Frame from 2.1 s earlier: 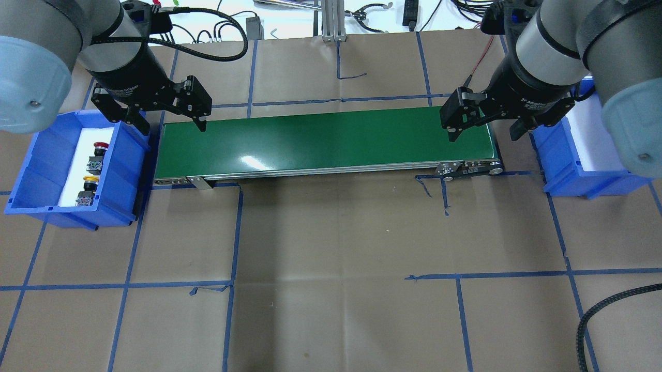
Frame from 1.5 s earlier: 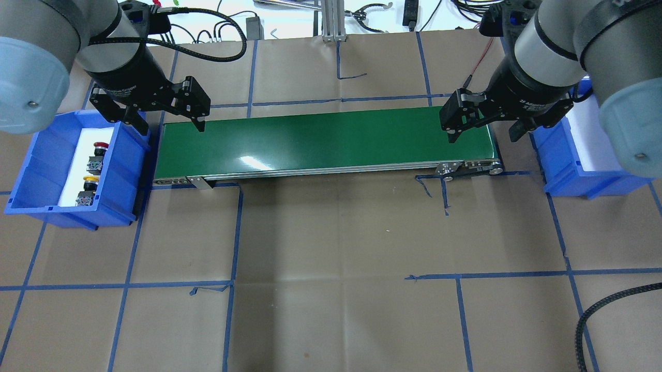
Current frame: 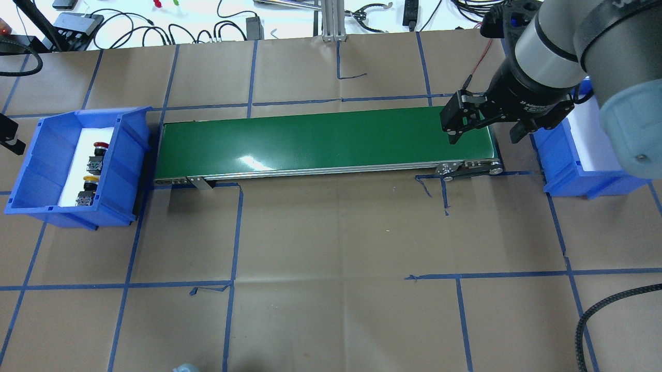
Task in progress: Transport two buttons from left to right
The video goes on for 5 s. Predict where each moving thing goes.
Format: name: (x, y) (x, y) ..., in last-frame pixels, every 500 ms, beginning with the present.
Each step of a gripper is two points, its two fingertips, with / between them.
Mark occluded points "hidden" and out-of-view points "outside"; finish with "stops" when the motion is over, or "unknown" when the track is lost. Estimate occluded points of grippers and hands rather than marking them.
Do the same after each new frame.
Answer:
yellow-capped push button: (88, 190) (88, 190) (88, 190) (88, 190) (88, 190) (88, 190) (88, 190) (79, 185) (62, 177) (41, 145) (102, 117)
robot's left gripper: outside/(21, 150) outside/(27, 156) (14, 170)/(58, 166) (41, 179)/(81, 177) (61, 183)/(98, 181) (69, 189)/(104, 187) (74, 192)/(105, 190) (83, 193)/(99, 192) (59, 175)/(76, 174) (33, 141)/(51, 140) (96, 111)/(114, 112)

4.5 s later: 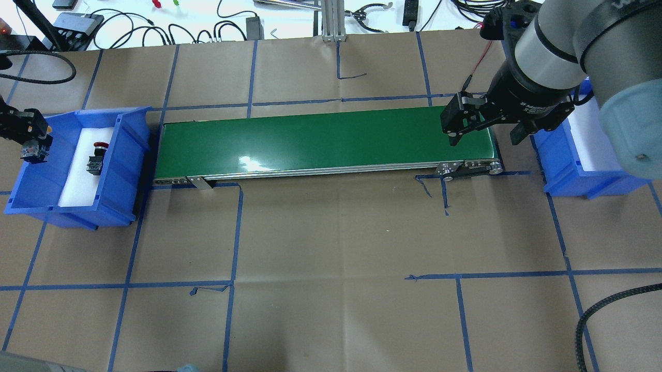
yellow-capped push button: (36, 147) (97, 119) (171, 119) (205, 129) (212, 138) (215, 142) (224, 142) (233, 141) (242, 140) (251, 139) (260, 138)
robot's left gripper: (32, 143)/(50, 142) (90, 112)/(108, 113) (170, 115)/(187, 114) (204, 127)/(220, 127) (205, 136)/(221, 136) (201, 137)/(222, 137) (170, 110)/(211, 110) (123, 85)/(172, 84) (49, 96)/(96, 97) outside/(46, 110) (17, 118)/(58, 117)

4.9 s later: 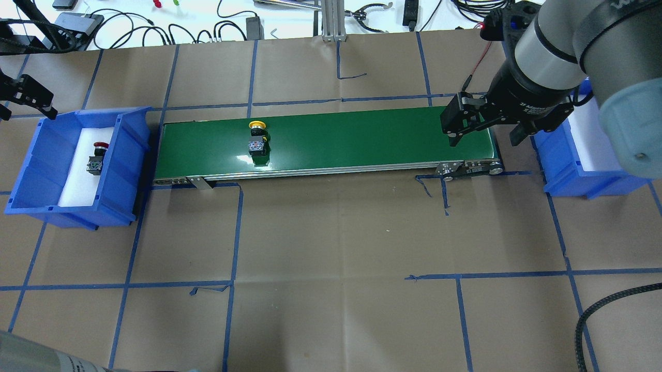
yellow-capped push button: (258, 138) (267, 138) (276, 137) (285, 136) (293, 136) (302, 135) (311, 134) (320, 133) (329, 133) (338, 132) (348, 132)
red-capped push button: (97, 158) (97, 158) (97, 158) (97, 158) (97, 158) (97, 158) (95, 156) (68, 137) (44, 116) (83, 104) (125, 109)
robot's left gripper: (8, 116)/(51, 115) (35, 124)/(73, 123) (56, 140)/(92, 139) (72, 153)/(106, 152) (77, 157)/(111, 156) (84, 158)/(110, 157) (89, 158)/(104, 158) (58, 137)/(75, 136) (32, 114)/(50, 113) (71, 102)/(90, 102) (121, 106)/(140, 106)

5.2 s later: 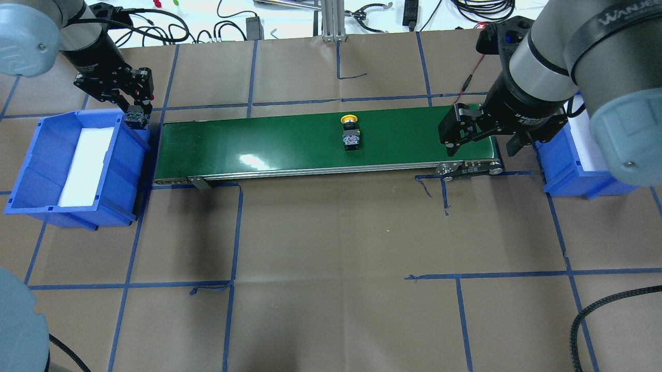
yellow-capped push button: (351, 131) (361, 131) (370, 130) (381, 130) (390, 129) (399, 129) (410, 128) (419, 128) (427, 128) (437, 119) (487, 95)
red-capped push button: (138, 112) (158, 123) (169, 136) (170, 141) (174, 141) (182, 143) (193, 143) (203, 143) (212, 142) (221, 141) (230, 140)
robot's left gripper: (130, 111)/(148, 110) (154, 123)/(171, 122) (161, 136)/(178, 136) (163, 142)/(180, 141) (167, 142)/(184, 141) (162, 141)/(193, 138) (147, 126)/(186, 123) (131, 122)/(175, 118) (144, 130)/(195, 126) (145, 135)/(197, 131) (146, 135)/(199, 131)
robot's right gripper: (451, 151)/(506, 151) (453, 150)/(508, 150) (454, 148)/(509, 148) (445, 140)/(497, 140) (427, 115)/(471, 115) (414, 106)/(453, 107) (406, 110)/(443, 111) (404, 121)/(440, 121) (410, 127)/(438, 126) (423, 123)/(438, 122) (472, 86)/(489, 85)

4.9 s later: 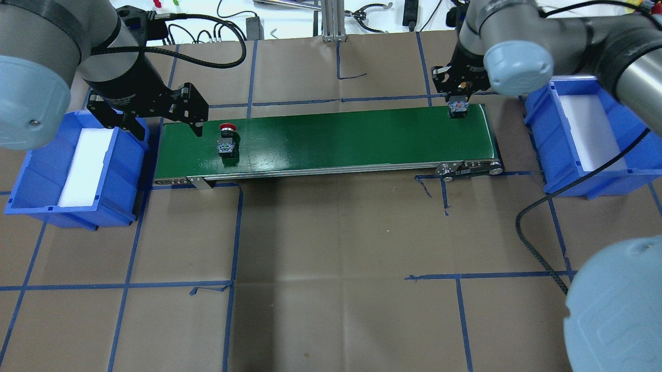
yellow-capped push button: (458, 101) (580, 73) (622, 102) (618, 124) (602, 143) (590, 156) stops
red-capped push button: (228, 141) (238, 140) (246, 139) (255, 139) (264, 138) (272, 137) (281, 137) (290, 136) (299, 135) (308, 135) (317, 134)
robot's right gripper: (451, 97)/(467, 97) (563, 67)/(582, 64) (617, 97)/(635, 94) (599, 131)/(615, 128) (584, 148)/(599, 145) (577, 157)/(593, 155) (576, 156)/(599, 153) (582, 141)/(622, 136) (603, 106)/(648, 100) (518, 60)/(562, 60) (447, 75)/(491, 79)

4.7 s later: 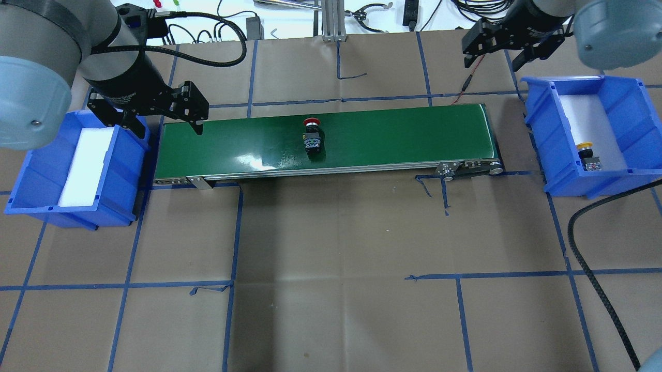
red-capped push button: (312, 134) (322, 134) (331, 133) (340, 133) (350, 132) (359, 132) (369, 131) (378, 131) (388, 130) (398, 130) (408, 129)
robot's right gripper: (471, 62)/(515, 66) (440, 83)/(483, 87) (434, 93)/(476, 96) (444, 90)/(487, 92) (445, 89)/(489, 90) (444, 91)/(487, 93) (429, 100)/(472, 103) (404, 106)/(444, 110) (391, 113)/(428, 117) (387, 114)/(424, 118) (391, 124)/(427, 126)

